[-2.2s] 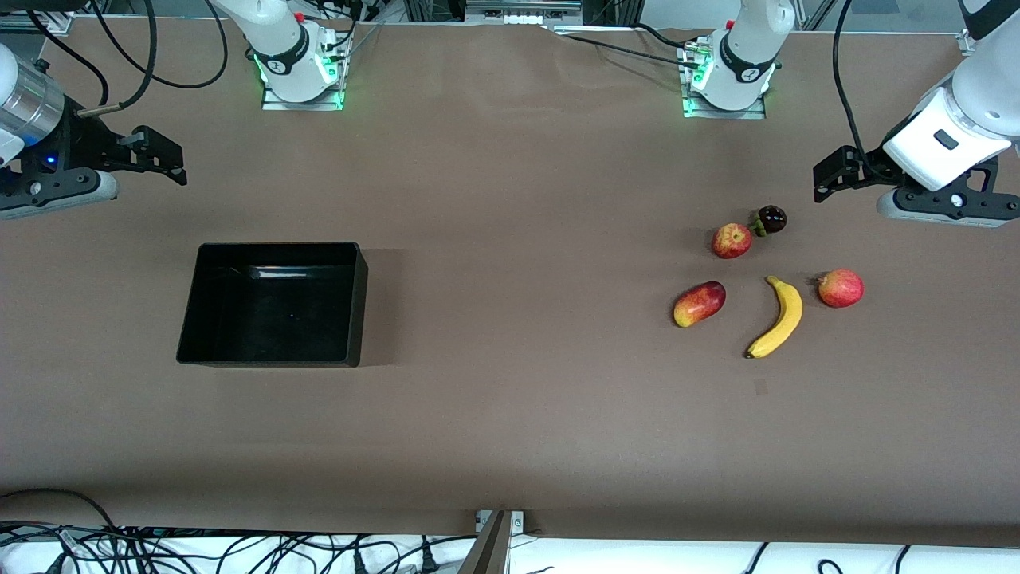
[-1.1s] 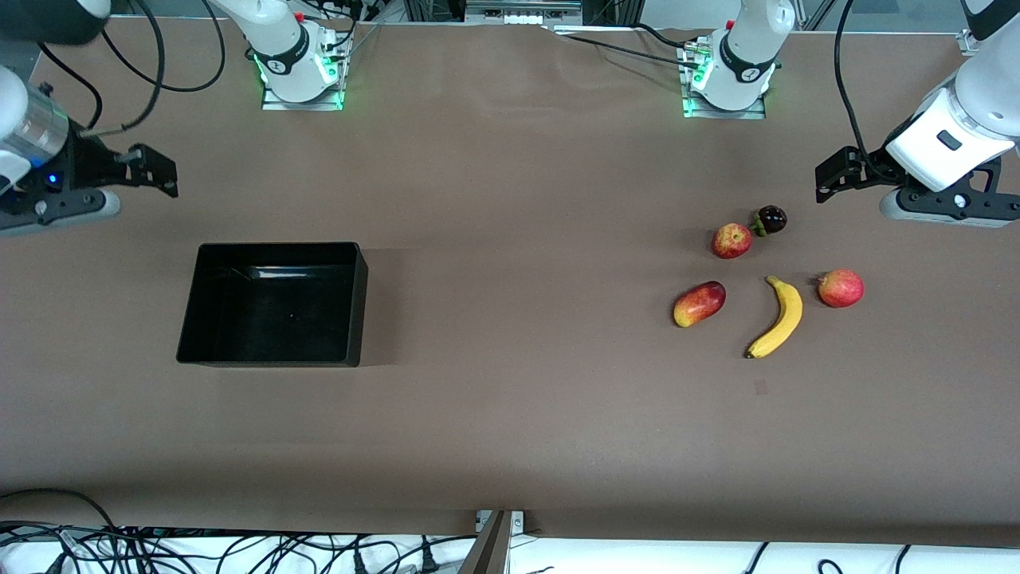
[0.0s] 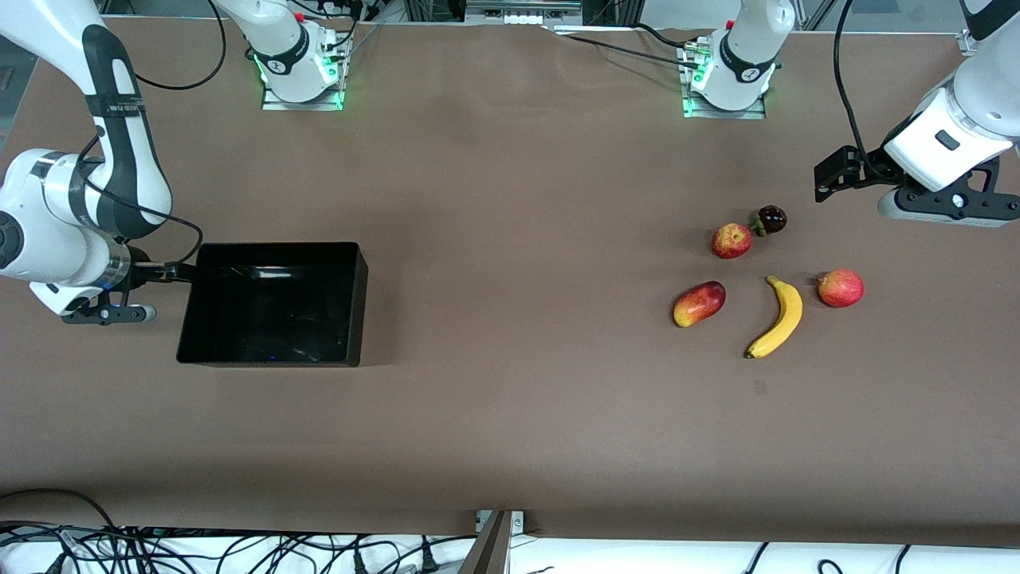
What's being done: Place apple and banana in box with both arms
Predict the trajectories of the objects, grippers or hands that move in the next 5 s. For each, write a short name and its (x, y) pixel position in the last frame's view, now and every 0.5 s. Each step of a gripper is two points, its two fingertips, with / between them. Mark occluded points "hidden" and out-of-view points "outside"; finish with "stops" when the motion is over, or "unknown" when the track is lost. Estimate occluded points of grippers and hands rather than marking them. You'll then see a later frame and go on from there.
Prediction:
black box: (273, 305) (273, 306) (273, 308) (283, 310) (344, 311) (426, 297) (509, 282) (565, 279) (564, 287) stops
robot's left gripper: (819, 197)/(884, 203) (818, 196)/(883, 201) (812, 194)/(877, 200) (808, 193)/(872, 200) (808, 193)/(872, 200) (808, 192)/(873, 199) (810, 192)/(875, 198) (812, 189)/(877, 195) (796, 163)/(858, 166) (741, 227)/(791, 230) (716, 240)/(758, 242)
robot's right gripper: (142, 279)/(190, 278) (156, 283)/(198, 283) (180, 282)/(197, 283) (204, 289)/(207, 289) (258, 297)/(260, 296) (380, 277)/(383, 277) (462, 258)/(465, 257) (485, 259)/(487, 259) (485, 262)/(491, 261) (462, 273)/(500, 272) (311, 270)/(366, 269)

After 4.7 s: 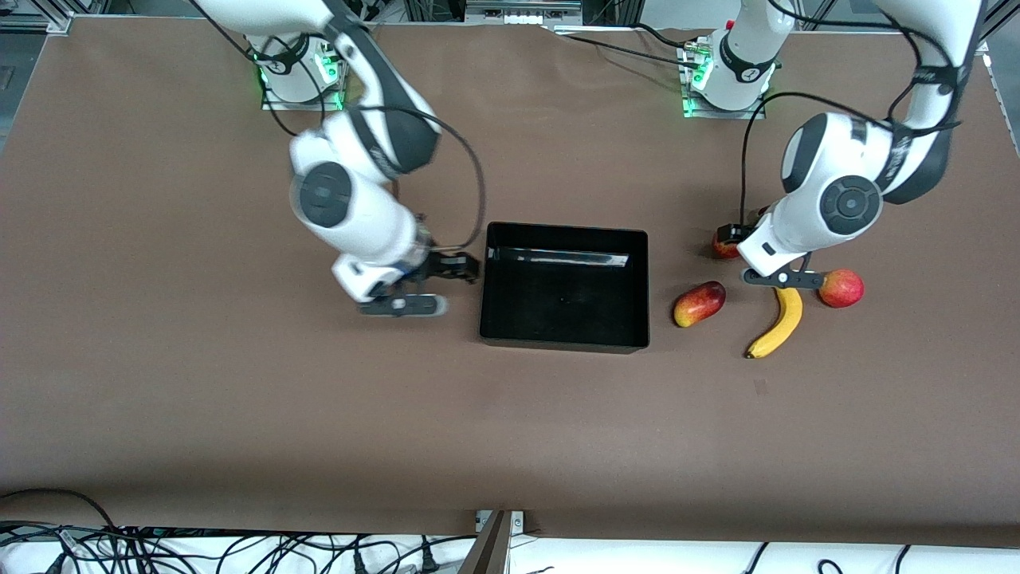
red-yellow apple: (732, 241) hidden hidden hidden hidden hidden hidden hidden (609, 265) stops
robot's left gripper: (728, 241)/(774, 243) (714, 240)/(756, 242) (721, 239)/(754, 244) (711, 237)/(742, 243) (626, 247)/(660, 246) (593, 266)/(622, 261) (589, 269)/(624, 263) (609, 279)/(653, 268) (758, 300)/(808, 304) (764, 314)/(804, 336) (772, 314)/(795, 330)
robot's right gripper: (420, 280)/(467, 280) (259, 251)/(316, 249) (122, 206)/(181, 202) (110, 200)/(172, 195) (110, 202)/(175, 196) stops

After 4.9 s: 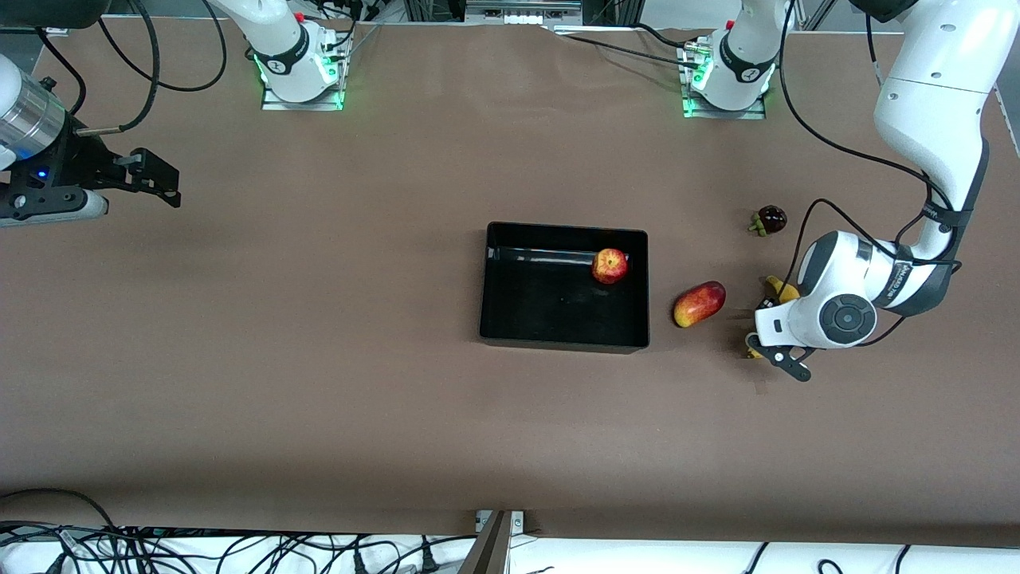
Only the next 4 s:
yellow banana: (779, 319) (779, 316) (678, 293) (583, 274) (543, 283) stops
robot's left gripper: (768, 313)/(799, 332) (779, 317)/(792, 326) (727, 294)/(742, 306) (572, 270)/(587, 275) (547, 278)/(562, 281) (554, 293)/(594, 299) (721, 279)/(778, 281) (846, 244)/(912, 243) (882, 215)/(947, 216)

